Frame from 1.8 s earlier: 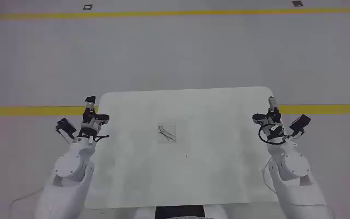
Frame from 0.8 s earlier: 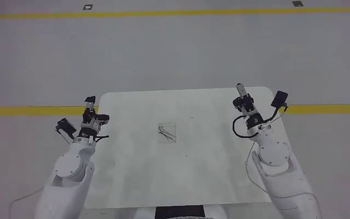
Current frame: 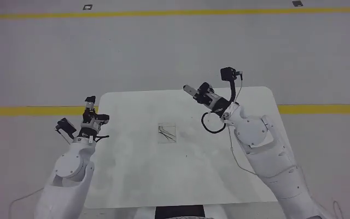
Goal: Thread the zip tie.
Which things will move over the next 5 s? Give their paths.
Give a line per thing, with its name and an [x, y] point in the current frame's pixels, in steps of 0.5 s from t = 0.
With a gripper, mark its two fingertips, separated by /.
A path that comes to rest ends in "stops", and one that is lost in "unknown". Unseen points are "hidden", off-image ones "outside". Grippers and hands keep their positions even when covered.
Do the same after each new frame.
robot's right gripper: [184, 87]/[201, 88] [176, 92]/[195, 90] [152, 121]/[174, 99] [153, 127]/[173, 105] [148, 140]/[168, 119] [151, 140]/[171, 119] [151, 141]/[171, 122] [154, 139]/[173, 120] [165, 133]/[166, 131] stops

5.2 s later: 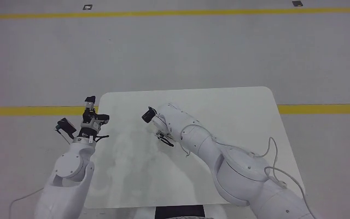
black zip tie: [166, 135] [166, 135] [166, 135] [166, 135] [166, 134] [167, 130] [165, 123] [163, 117] hidden hidden hidden
robot's right gripper: [166, 134]/[168, 131] [166, 134]/[168, 132] [166, 134]/[169, 131] [168, 134]/[169, 134] [168, 132]/[168, 132] [170, 131]/[170, 131] [165, 131]/[165, 131] [163, 121]/[163, 121] [165, 115]/[165, 114] [164, 112]/[165, 112] [156, 100]/[157, 100]

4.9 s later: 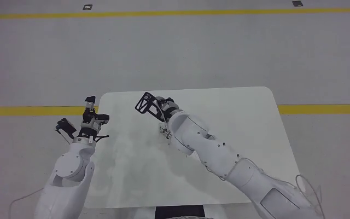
black zip tie: hidden hidden [147, 101] [143, 98] [142, 95] [141, 92] [140, 89] [136, 86] [134, 84] [131, 84] [130, 85]
robot's left gripper: [104, 116]/[91, 97] [104, 116]/[91, 97] [104, 116]/[91, 97] [104, 116]/[91, 97] [103, 114]/[91, 96] [80, 98]/[108, 103] [83, 93]/[119, 106] [89, 93]/[125, 111] [91, 90]/[127, 108] [99, 86]/[132, 104] [101, 84]/[134, 103]
robot's right gripper: [158, 102]/[158, 101] [152, 104]/[153, 104] [147, 104]/[147, 104] [142, 100]/[142, 100] [141, 97]/[141, 97] [140, 91]/[140, 91] [138, 91]/[138, 91] [133, 87]/[133, 87] [133, 86]/[133, 86] [128, 86]/[128, 87] [128, 87]/[128, 87]

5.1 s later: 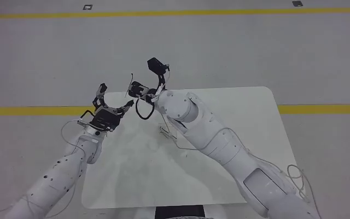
black zip tie: [130, 85] [130, 85] [130, 85] [131, 85] [131, 86] [129, 88] [125, 90] [126, 91] [129, 94] [128, 98] [124, 102]
robot's left gripper: [102, 84]/[134, 103] [115, 86]/[131, 96] [120, 88]/[130, 95] [126, 91]/[127, 92] [125, 90]/[125, 90] [124, 93]/[124, 93] [117, 95]/[118, 95] [124, 98]/[124, 98] [124, 97]/[125, 97] [125, 100]/[125, 100] [116, 107]/[116, 107]
robot's right gripper: [128, 87]/[128, 87] [128, 88]/[128, 88] [128, 88]/[128, 88] [129, 87]/[130, 87] [130, 85]/[132, 86] [133, 75]/[157, 85] [137, 77]/[160, 84] [142, 85]/[153, 96] [143, 86]/[149, 99] [156, 87]/[152, 104] [157, 87]/[151, 105]

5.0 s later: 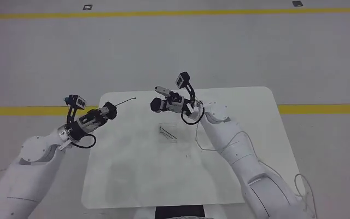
black zip tie: [124, 102] [127, 114] [128, 115] [128, 115] [128, 115] [128, 115] [129, 114] [128, 116] [125, 115] [124, 120] [124, 121]
robot's left gripper: [116, 107]/[116, 107] [118, 118]/[118, 118] [119, 119]/[119, 119] [119, 119]/[119, 119] [119, 119]/[119, 119] [119, 119]/[119, 119] [119, 119]/[119, 119] [127, 125]/[112, 111] [129, 127]/[112, 111] [129, 127]/[112, 110] [131, 127]/[116, 111]
robot's right gripper: [157, 87]/[151, 105] [158, 92]/[147, 113] [148, 100]/[142, 114] [142, 107]/[140, 113] [139, 110]/[138, 113] [138, 113]/[138, 113] [139, 110]/[139, 111] [136, 113]/[136, 114] [135, 111]/[135, 111] [134, 115]/[134, 115] [132, 118]/[132, 119]

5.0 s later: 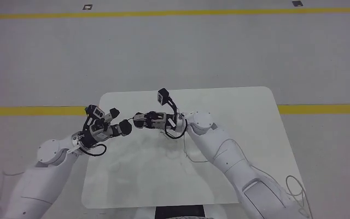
black zip tie: [124, 121] [123, 122] [122, 123] [122, 123] [121, 124] [120, 125] [119, 125] [118, 126] [115, 126] [111, 125] [110, 125]
robot's left gripper: [131, 127]/[116, 111] [127, 119]/[127, 119] [127, 120]/[126, 119] [128, 122]/[125, 119] [128, 123]/[127, 121] [129, 124]/[128, 122] [129, 123]/[129, 123] [126, 123]/[126, 123] [127, 123]/[126, 123] [117, 120]/[117, 120] [117, 120]/[117, 120]
robot's right gripper: [132, 118]/[132, 119] [132, 120]/[132, 121] [132, 121]/[132, 121] [131, 123]/[131, 123] [130, 124]/[130, 124] [130, 125]/[130, 126] [129, 125]/[130, 126] [141, 108]/[145, 120] [144, 104]/[149, 119] [142, 107]/[156, 116] [149, 115]/[173, 110]

